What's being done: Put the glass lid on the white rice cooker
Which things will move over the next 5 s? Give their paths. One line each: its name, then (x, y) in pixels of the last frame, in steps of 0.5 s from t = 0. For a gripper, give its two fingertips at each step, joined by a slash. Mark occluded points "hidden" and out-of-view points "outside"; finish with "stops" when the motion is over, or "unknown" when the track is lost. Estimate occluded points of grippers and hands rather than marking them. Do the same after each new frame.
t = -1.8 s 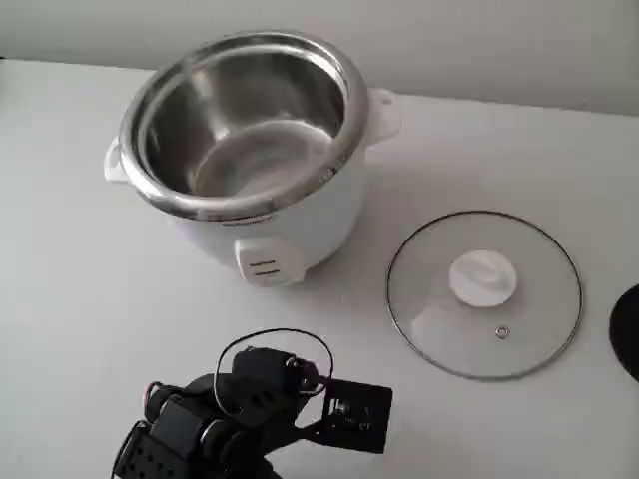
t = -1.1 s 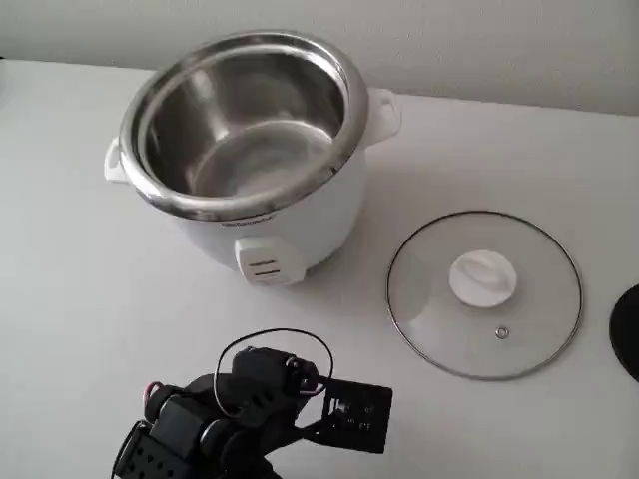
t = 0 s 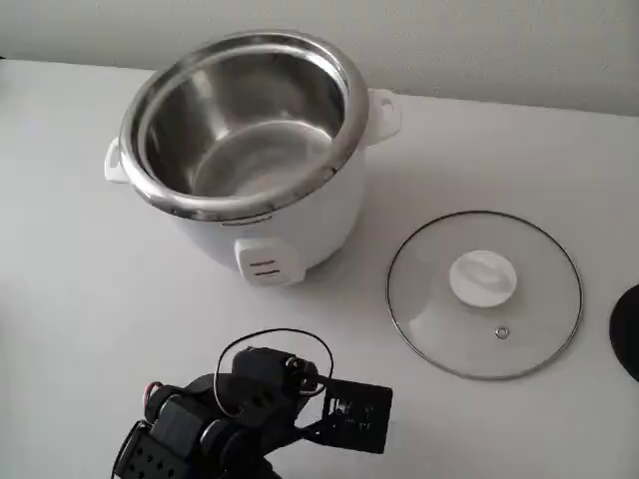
glass lid with white handle: (485, 294) (485, 294) (485, 294) (485, 294) (485, 294) (485, 294) (485, 294) (485, 294) (487, 293) (489, 292) (499, 270)
gripper: (314, 384)/(314, 384) (314, 384)/(314, 384) (309, 381)/(309, 381) (322, 372)/(322, 372) (372, 310)/(372, 310) (430, 285)/(433, 266) (468, 271)/(474, 242) (488, 262)/(493, 237) (491, 256)/(492, 255) (499, 246)/(499, 245) (535, 210)/(535, 209)

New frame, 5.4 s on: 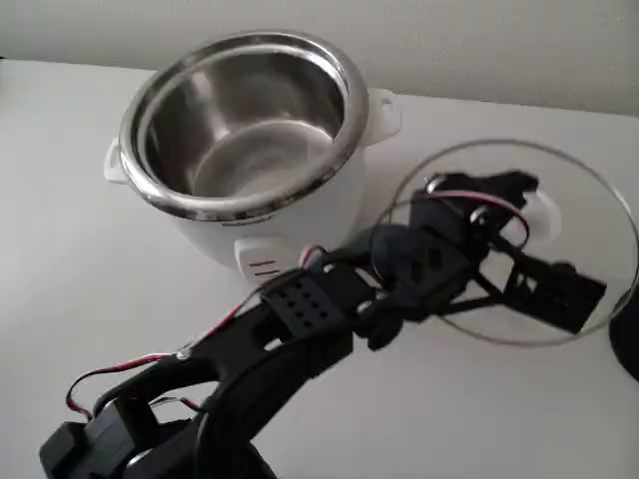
glass lid with white handle: (513, 242) (429, 135) (287, 96) (238, 100) (224, 110) (236, 121) (239, 120) (241, 118) (242, 113) (244, 119) (244, 119)
gripper: (536, 167)/(536, 167) (440, 16)/(440, 16) (244, 10)/(244, 10) (212, 15)/(212, 15) (196, 28)/(196, 28) (221, 47)/(221, 47) (230, 39)/(230, 39) (235, 38)/(235, 38) (235, 31)/(235, 31) (244, 69)/(240, 54) (237, 117)/(226, 81)

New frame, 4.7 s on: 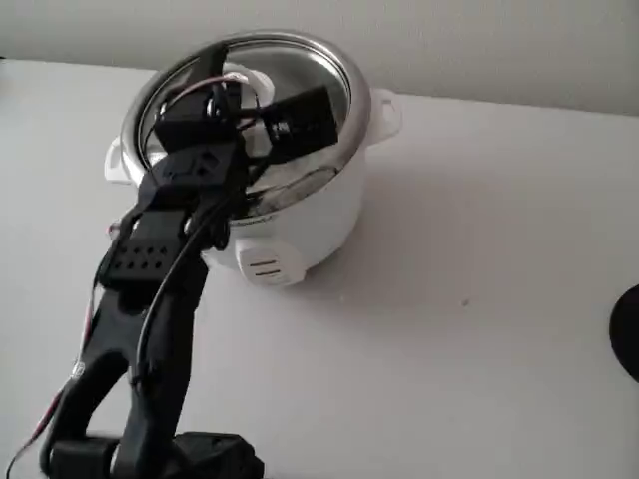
gripper: (245, 81)/(236, 54) (229, 135)/(214, 96) (273, 246)/(272, 240) (300, 333)/(300, 333) (304, 362)/(304, 362) stops

